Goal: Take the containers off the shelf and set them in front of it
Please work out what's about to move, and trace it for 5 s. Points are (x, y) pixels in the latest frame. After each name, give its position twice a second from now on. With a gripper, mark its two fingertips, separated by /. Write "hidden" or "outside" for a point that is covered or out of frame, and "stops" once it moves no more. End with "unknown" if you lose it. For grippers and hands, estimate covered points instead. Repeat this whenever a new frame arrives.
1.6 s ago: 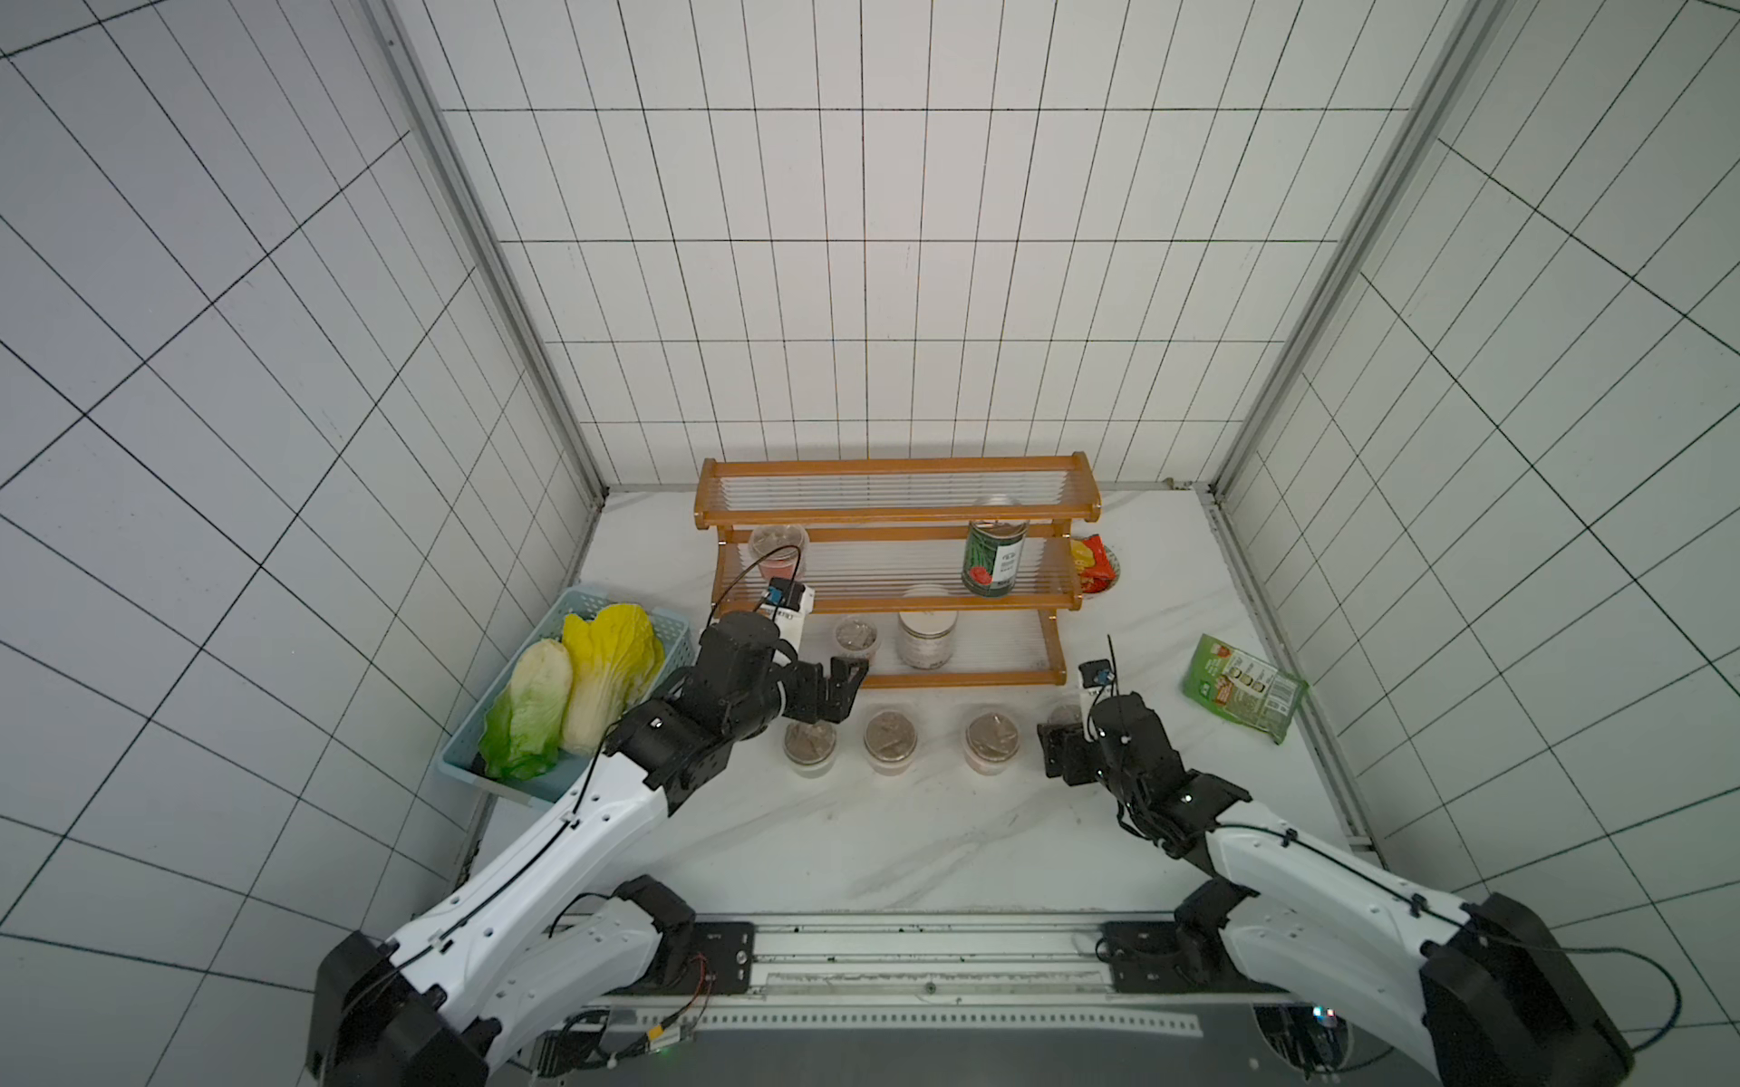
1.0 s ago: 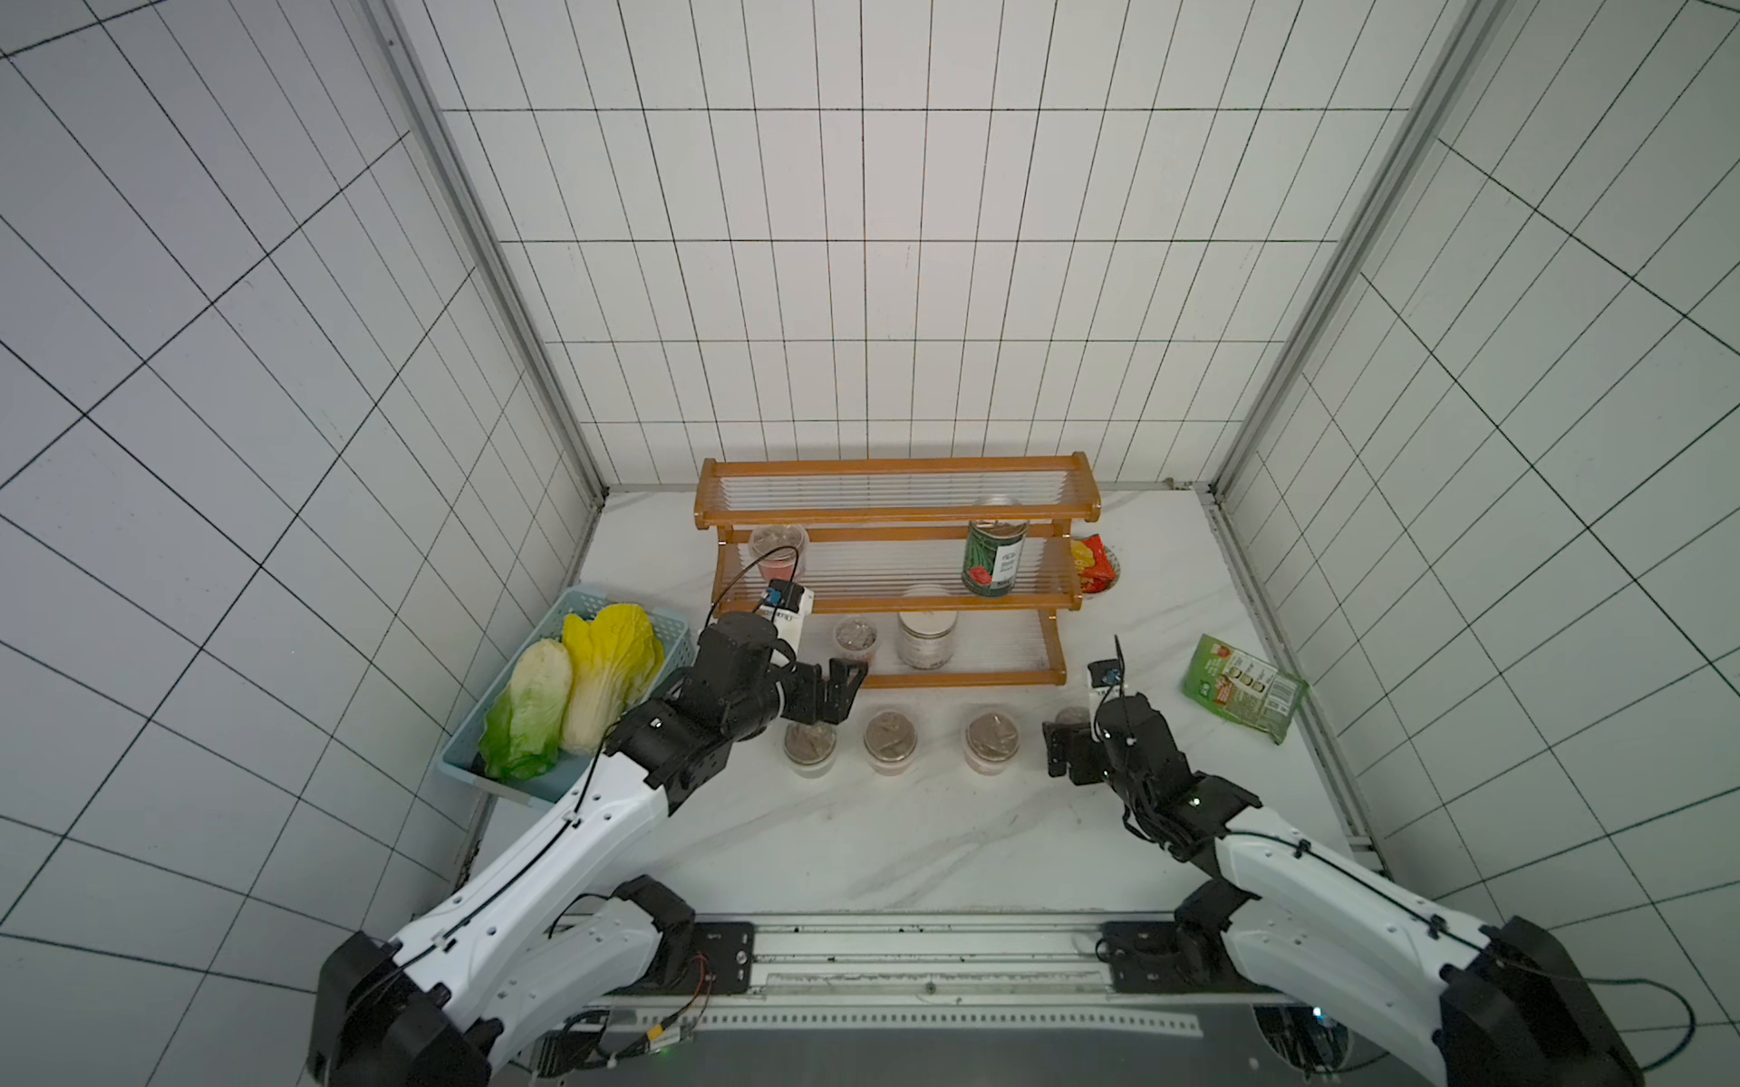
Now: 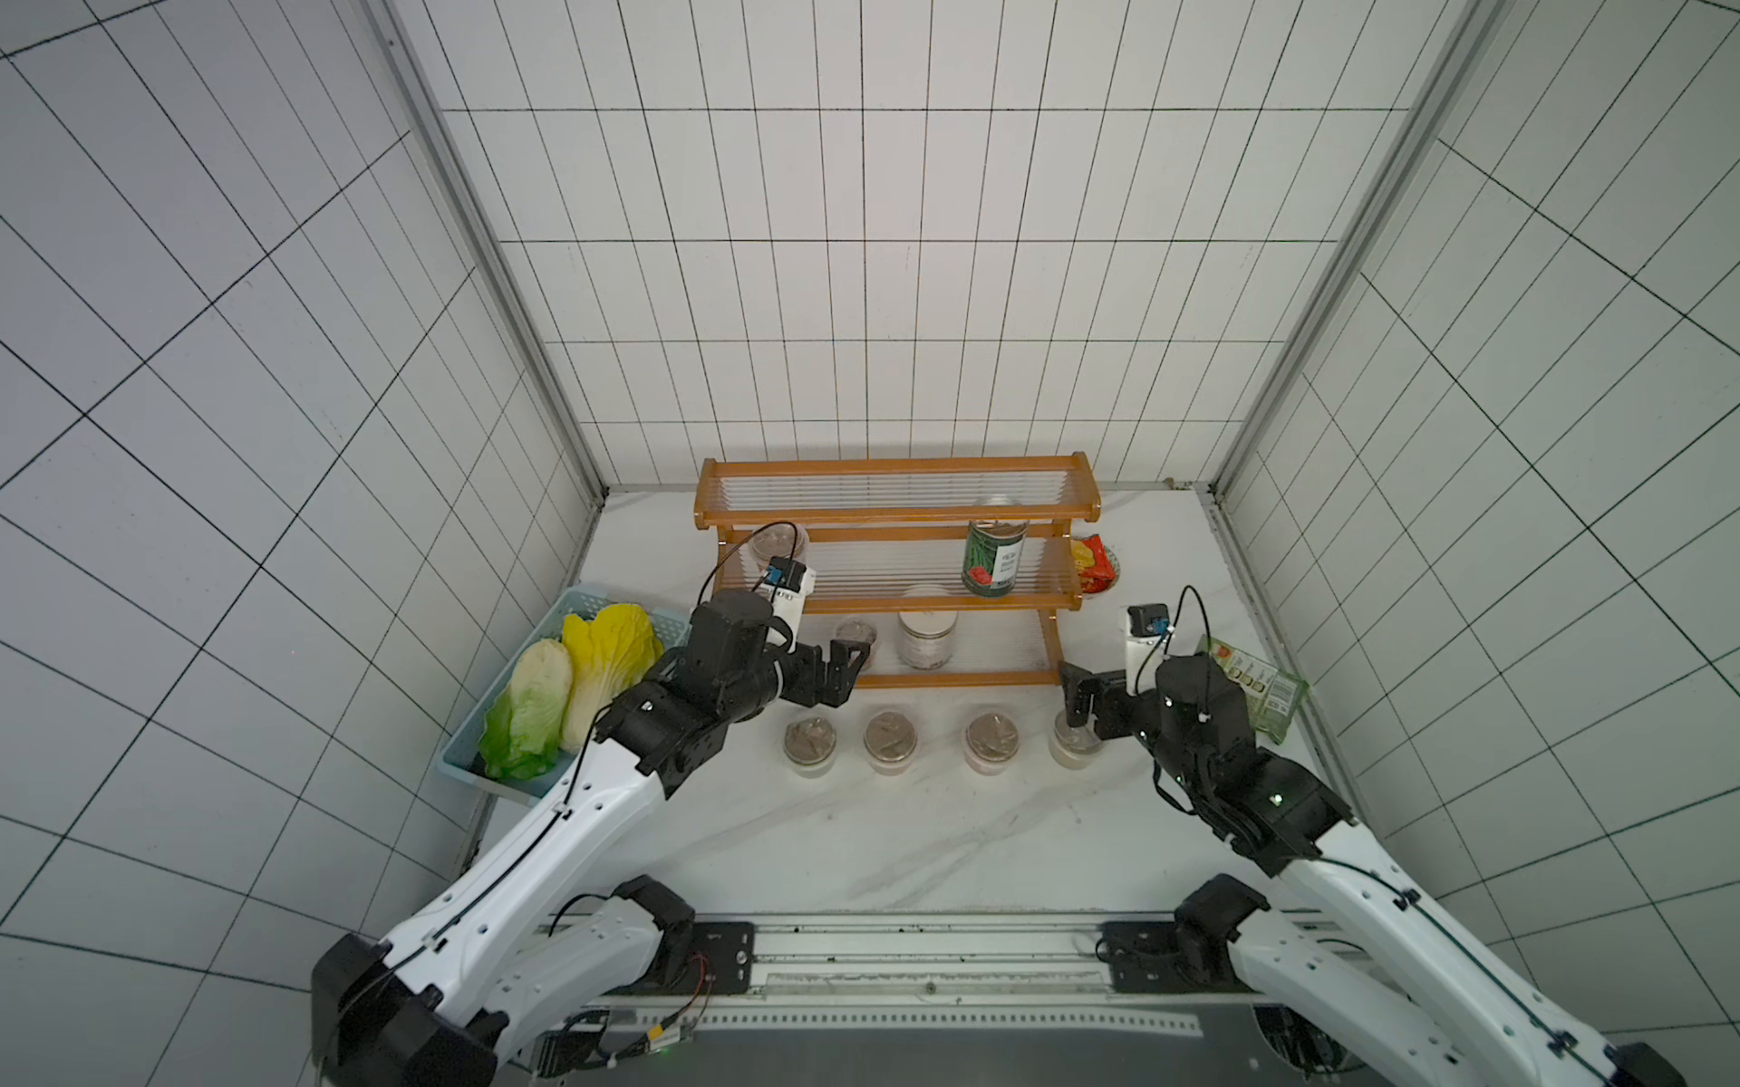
green tin can: (992, 549) (992, 549) (992, 549) (992, 549) (992, 549) (990, 559) (973, 607) (903, 734) (816, 815) (797, 837) (799, 838)
robot's left gripper: (797, 631)/(862, 649) (811, 612)/(876, 629) (742, 591)/(810, 594) (750, 579)/(817, 584) (754, 576)/(821, 584) (763, 585)/(827, 595) stops
robot's right gripper: (1060, 666)/(1132, 655) (1005, 621)/(1068, 594) (978, 568)/(1041, 543) (972, 553)/(1035, 535) (965, 530)/(1020, 515) (964, 539)/(1011, 522) (962, 564)/(1008, 540) (873, 748)/(900, 688) (793, 842)/(805, 778) (774, 868)/(783, 802) (796, 873)/(809, 787)

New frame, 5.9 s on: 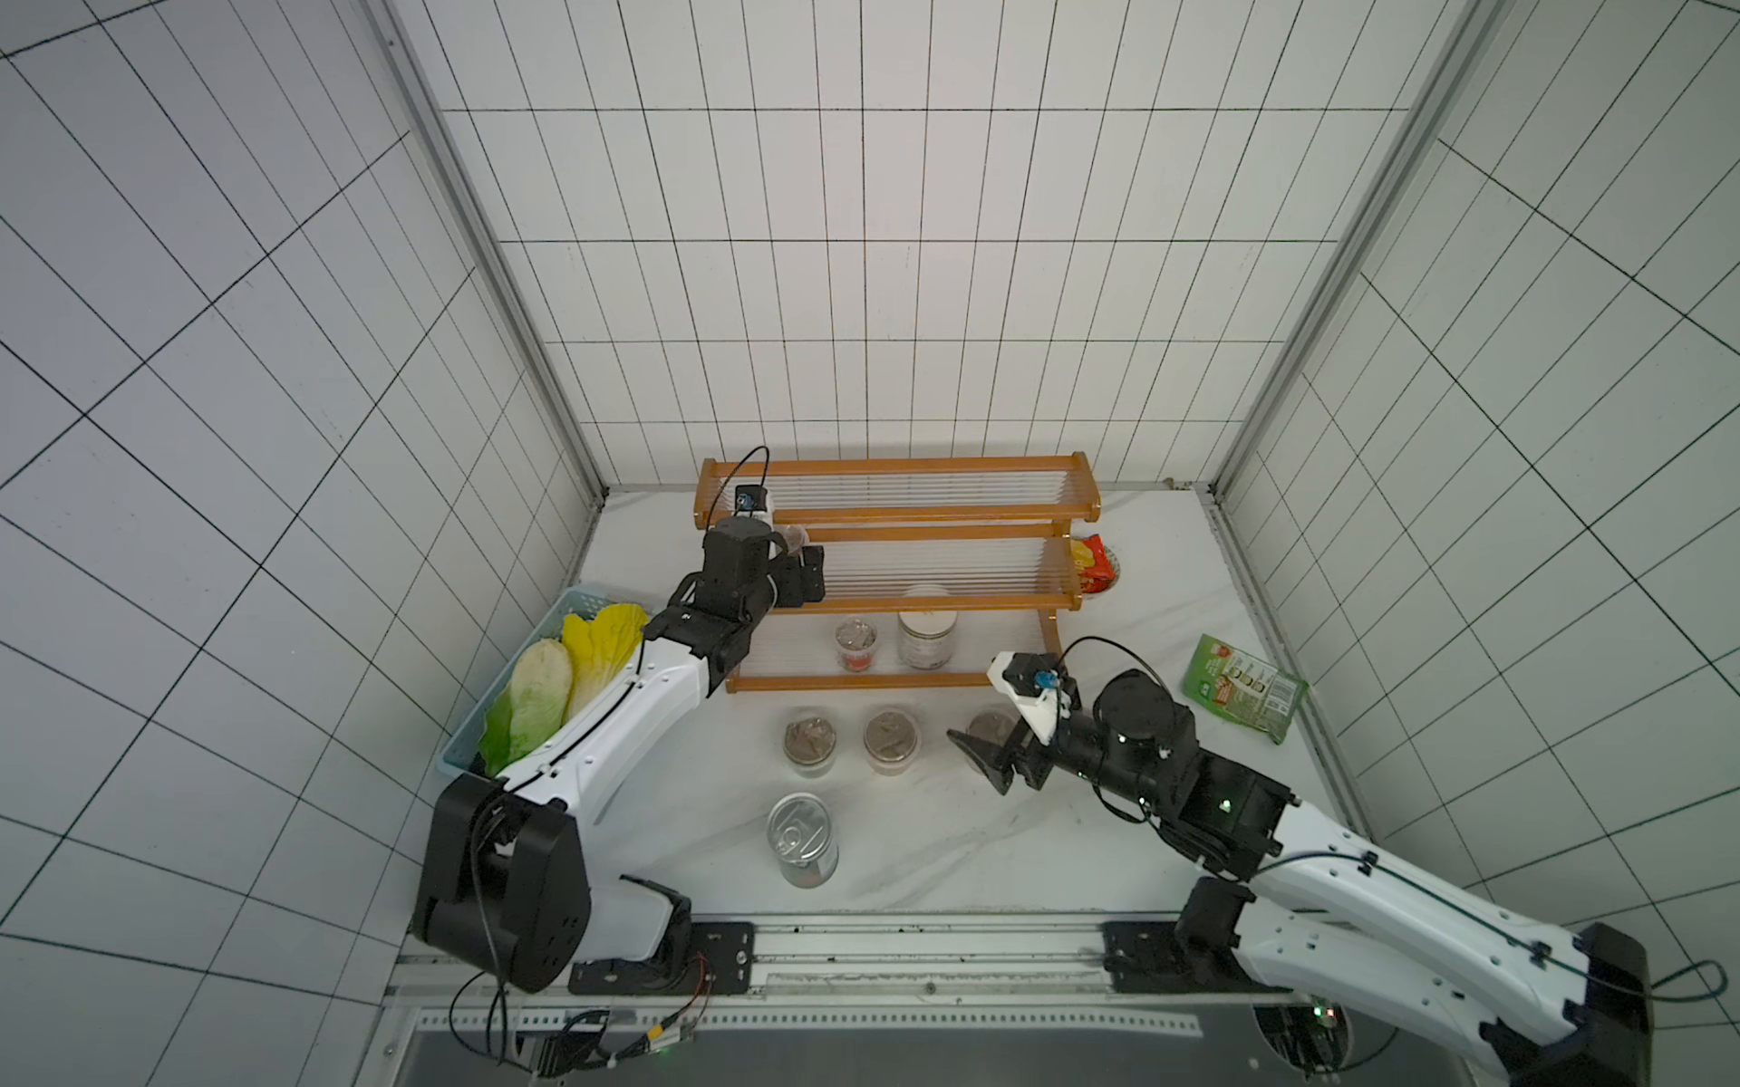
clear tub with red label: (780, 557) (780, 557) (794, 565) (807, 573) (832, 595) (883, 705) (899, 804) (897, 827) (897, 829) hidden (900, 829)
robot's left gripper: (750, 555)/(817, 554) (749, 538)/(815, 535) (758, 538)/(810, 536) (763, 533)/(817, 533) (800, 579)/(855, 587) (850, 692)/(908, 706) (884, 789)/(944, 804) (867, 814)/(924, 826) (867, 814)/(934, 830) (866, 770)/(946, 789) (810, 660)/(881, 668)
robot's right gripper: (949, 734)/(992, 666) (975, 722)/(1024, 658) (981, 721)/(1031, 659) (984, 717)/(1036, 657) (987, 714)/(1041, 655) (1019, 694)/(1083, 645) (1050, 677)/(1123, 638) (1053, 672)/(1126, 635) stops

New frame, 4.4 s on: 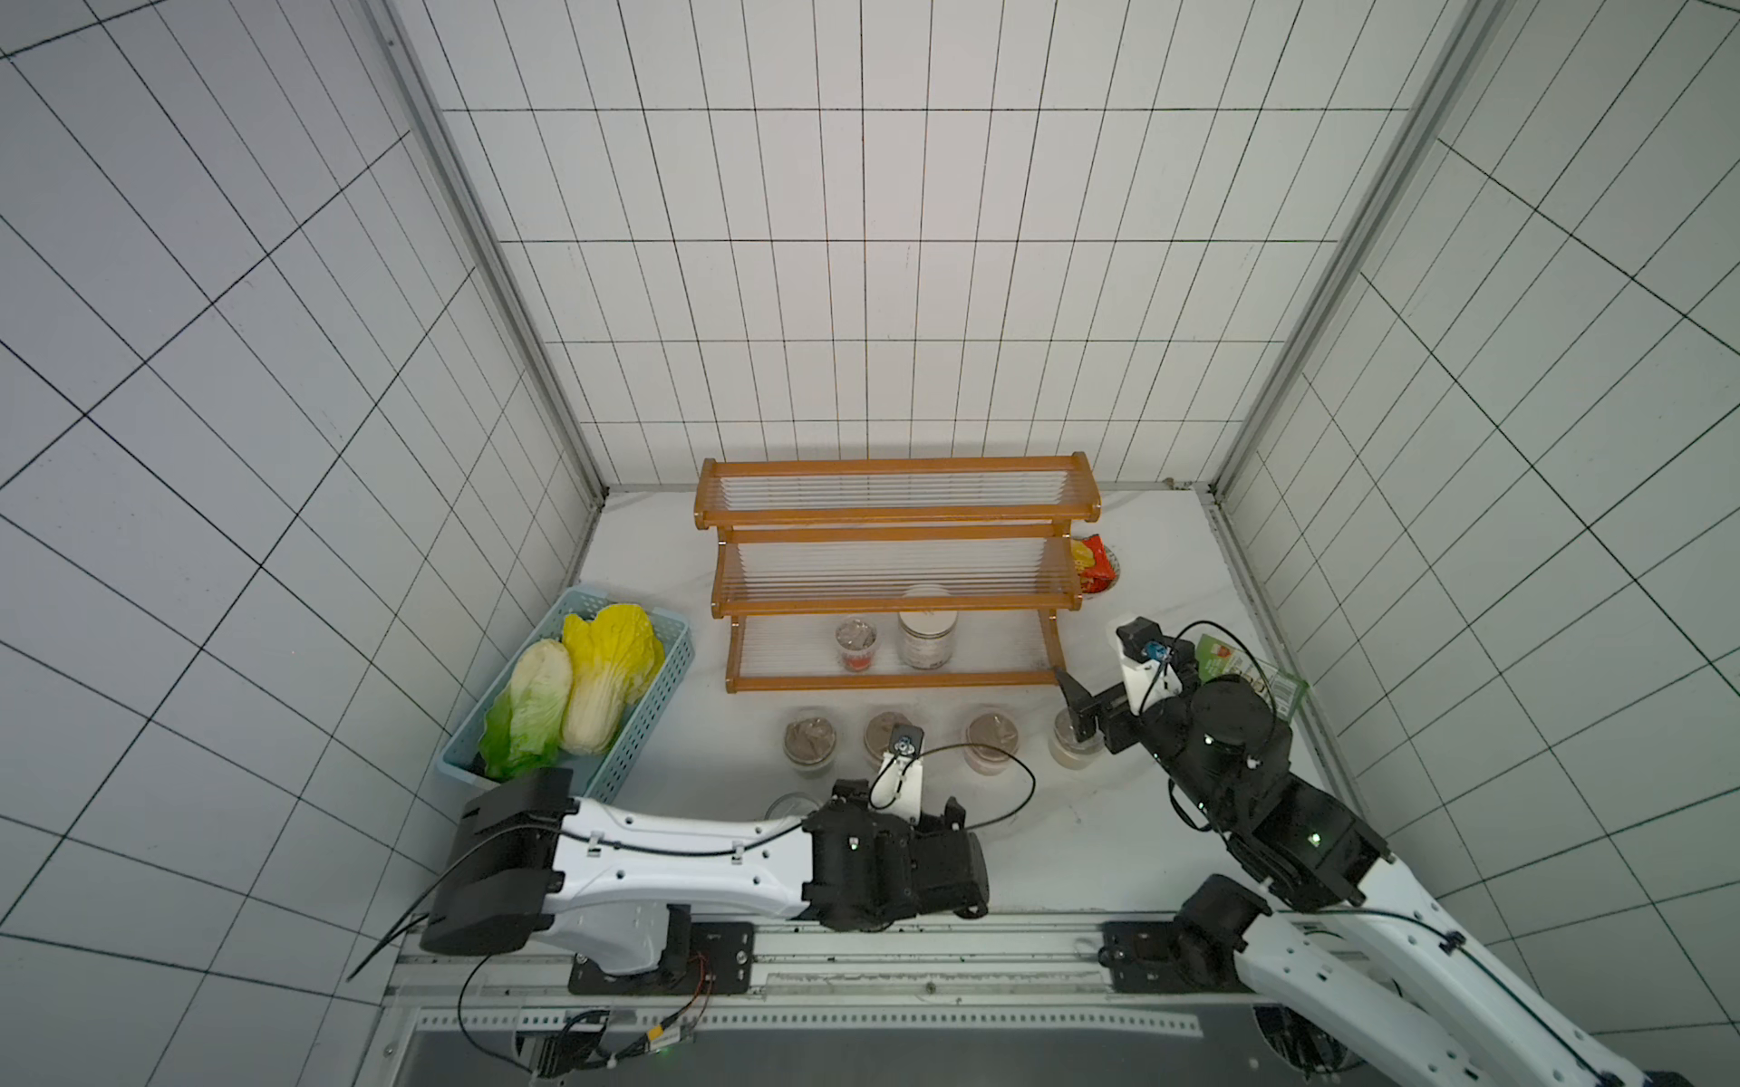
robot's left gripper: (867, 785)/(944, 804) (816, 671)/(891, 679) (824, 649)/(887, 664) (831, 631)/(892, 644) (841, 630)/(887, 639) (847, 641)/(895, 654) (909, 725)/(961, 752) (978, 810)/(1024, 856) (981, 800)/(1028, 845) (976, 779)/(1033, 830) (948, 752)/(1014, 806)
robot's right gripper: (1056, 668)/(1129, 632) (1054, 662)/(1127, 627) (1051, 660)/(1124, 625) (1057, 657)/(1130, 623) (1057, 657)/(1131, 623) (1057, 657)/(1130, 624) (1059, 656)/(1133, 624) (1094, 645)/(1176, 620) (1097, 646)/(1178, 621) (1093, 647)/(1174, 622) (1085, 649)/(1164, 621)

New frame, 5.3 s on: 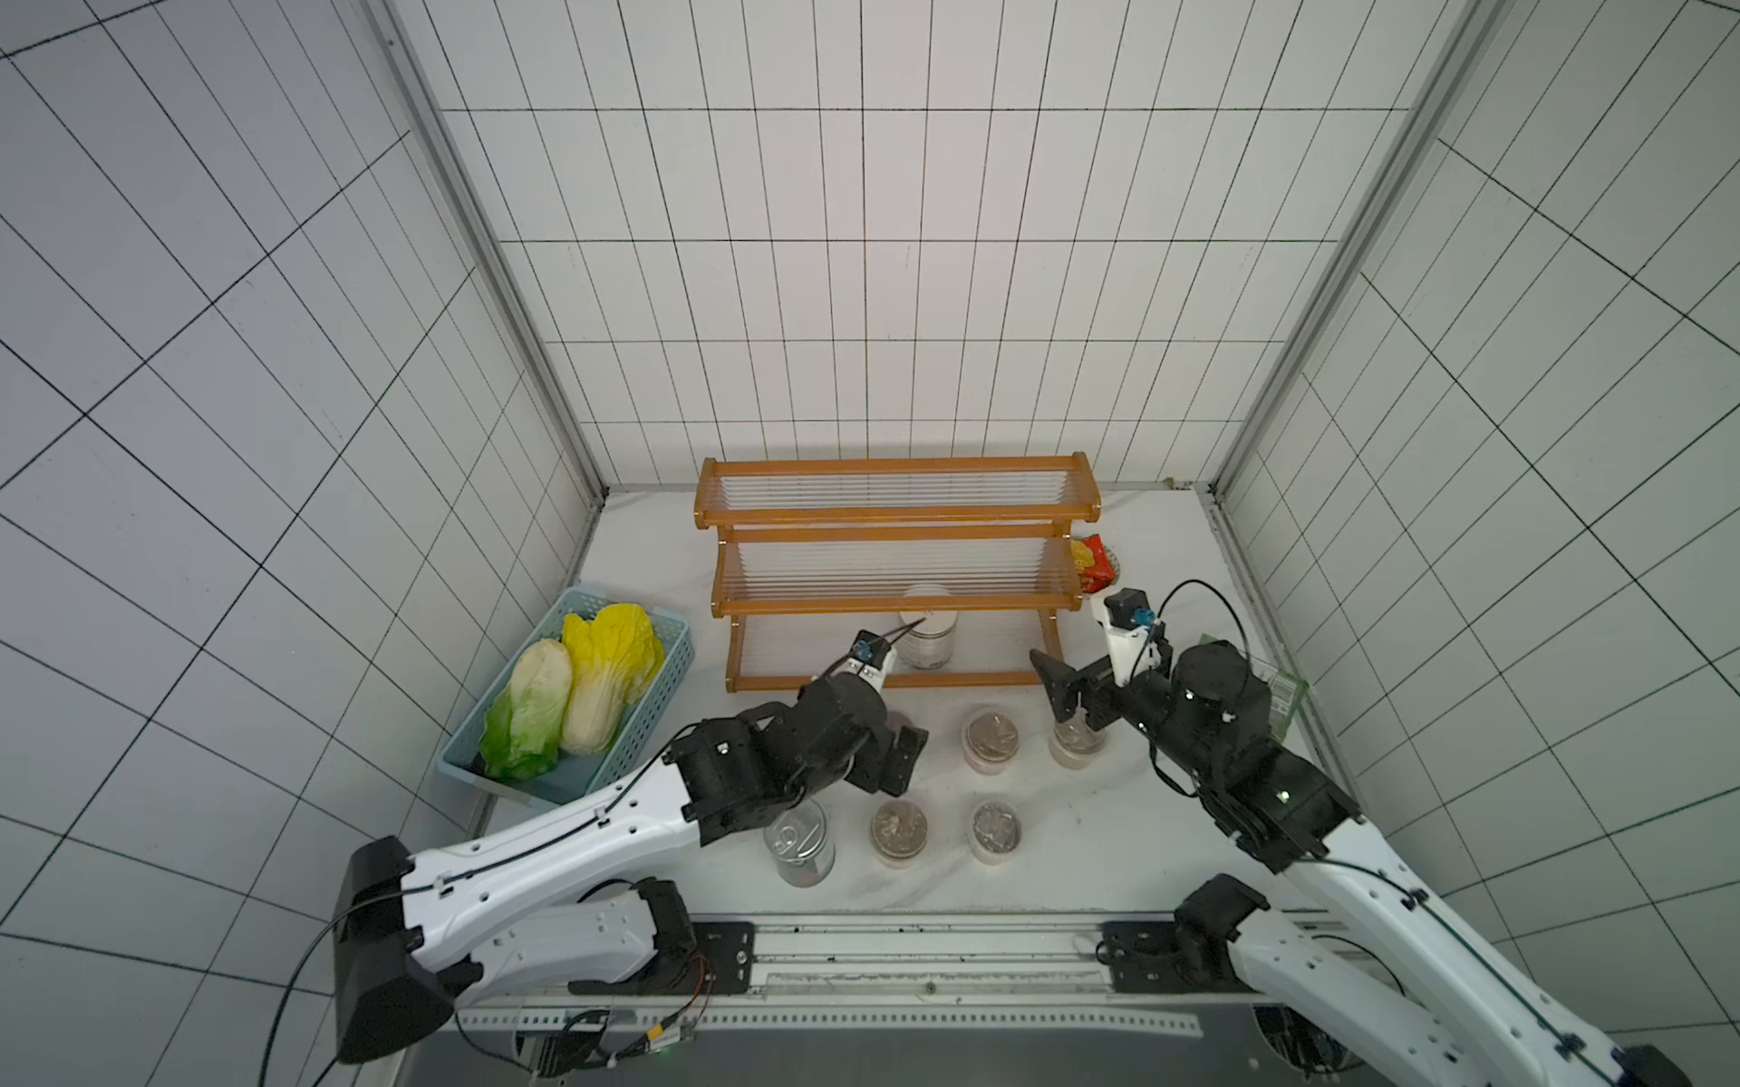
white-lidded jar: (927, 625) (927, 625) (927, 624) (925, 621) (934, 637) (985, 680) (1065, 741) (1082, 786) (1089, 797) stops
robot's left gripper: (851, 706)/(920, 738) (785, 670)/(855, 687) (786, 670)/(855, 687) (786, 670)/(854, 687) (789, 667)/(857, 683) (792, 668)/(859, 684) (797, 669)/(864, 684) (796, 673)/(862, 691) (796, 675)/(862, 694) (796, 675)/(861, 693) (769, 643)/(837, 656)
robot's right gripper: (1029, 655)/(1094, 620) (921, 670)/(974, 637) (900, 634)/(954, 607) (893, 619)/(941, 594) (900, 644)/(947, 614) (954, 666)/(1005, 629) (1038, 764)/(1096, 728) (1058, 788)/(1124, 770) (1064, 792)/(1130, 782) (1055, 795)/(1129, 786) (1091, 730)/(1173, 733)

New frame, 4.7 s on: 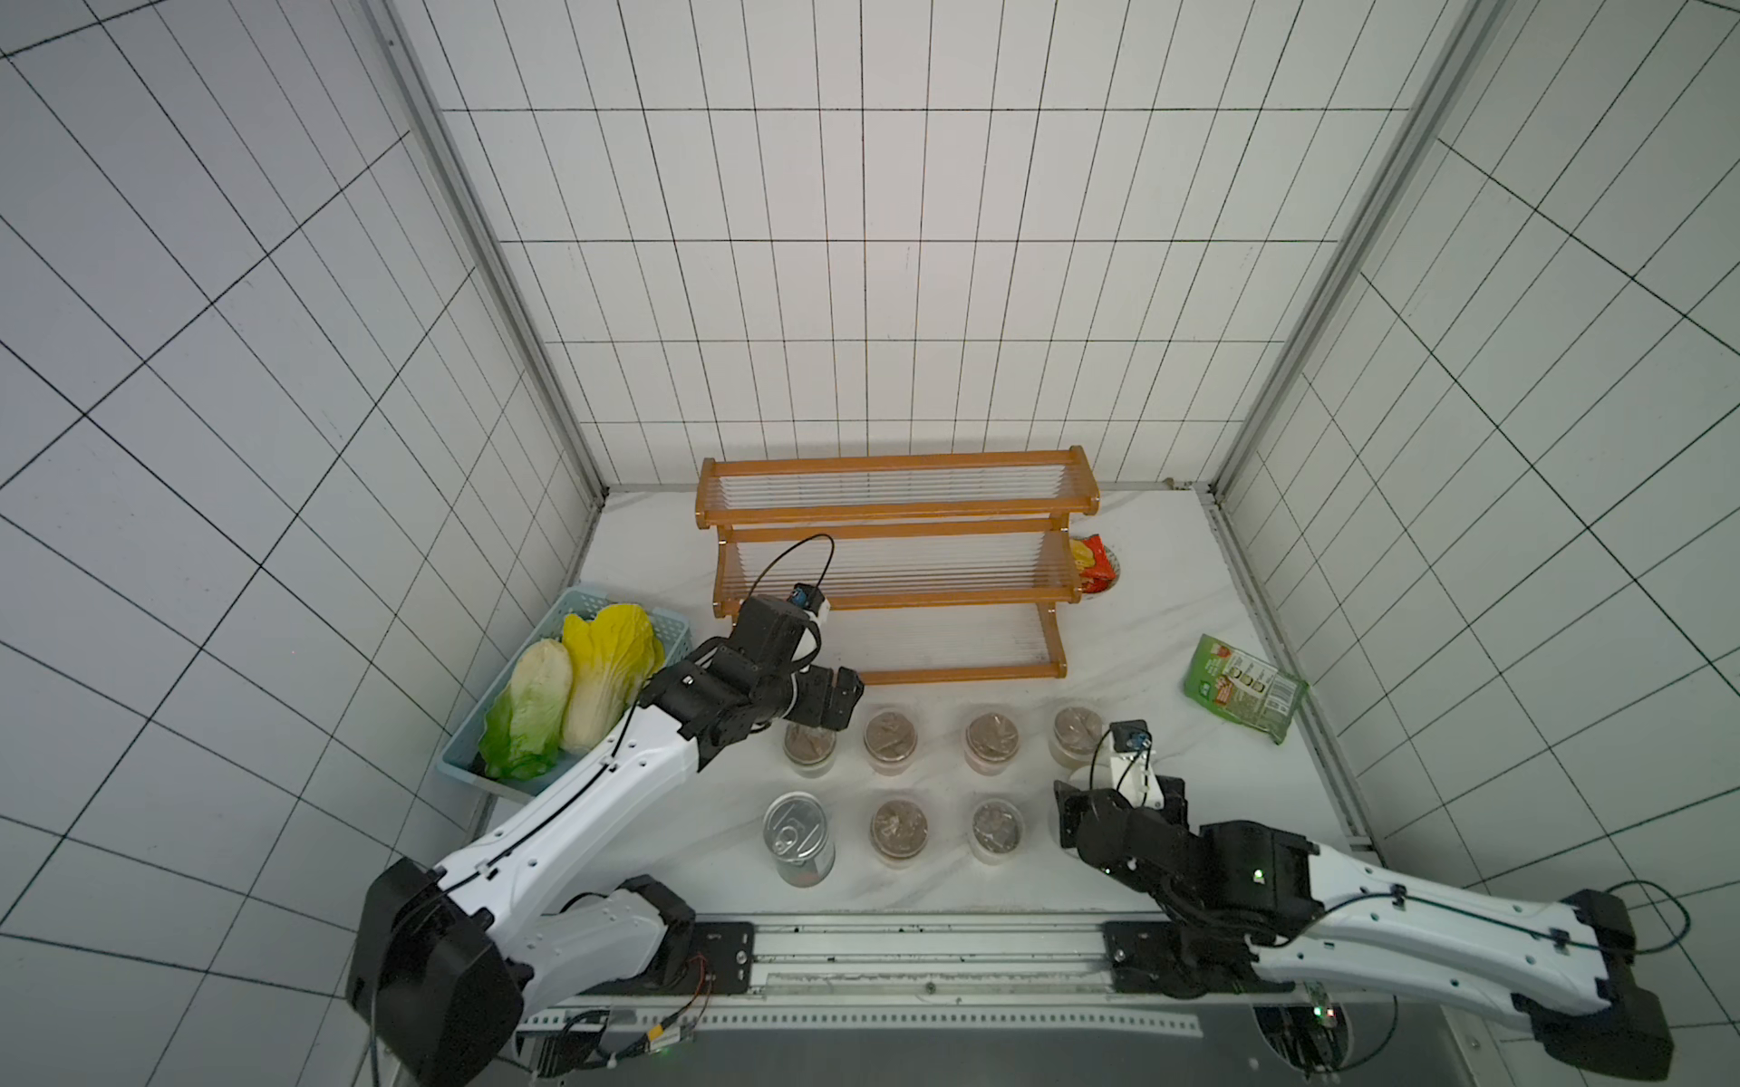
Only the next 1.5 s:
robot's left gripper: (790, 671)/(856, 689) (707, 632)/(779, 630) (603, 671)/(672, 641) (591, 658)/(656, 627)
robot's right gripper: (1059, 786)/(1134, 778) (1138, 684)/(1223, 703) (1180, 631)/(1258, 656) (1150, 629)/(1217, 645)

